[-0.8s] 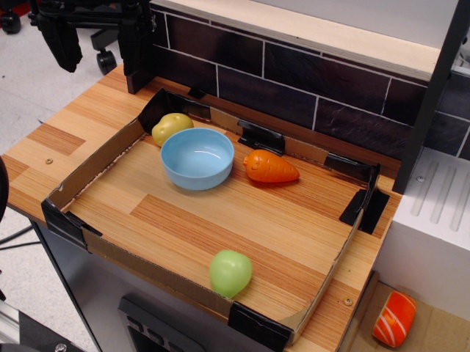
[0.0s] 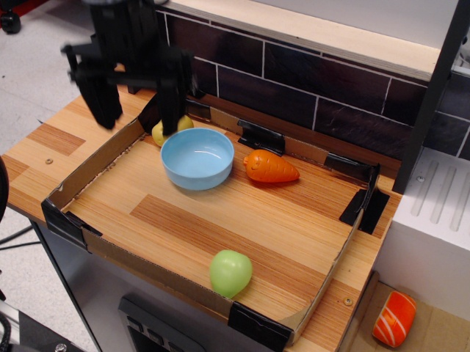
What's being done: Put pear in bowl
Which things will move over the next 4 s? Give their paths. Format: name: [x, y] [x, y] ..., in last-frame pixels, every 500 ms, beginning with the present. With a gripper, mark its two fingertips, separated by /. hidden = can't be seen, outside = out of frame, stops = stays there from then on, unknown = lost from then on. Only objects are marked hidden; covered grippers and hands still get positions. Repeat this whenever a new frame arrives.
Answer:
green toy pear: [231, 274] [231, 274] [231, 274] [231, 274] [216, 242] [199, 204] [190, 176] [194, 164] [199, 153]
black robot gripper: [109, 128]/[169, 133] [136, 172]/[194, 186] [163, 217]/[220, 239] [191, 262]/[245, 292] [184, 244]/[237, 269] [170, 211]/[221, 228] [163, 183]/[214, 195] [167, 164]/[219, 174] [171, 145]/[224, 153]

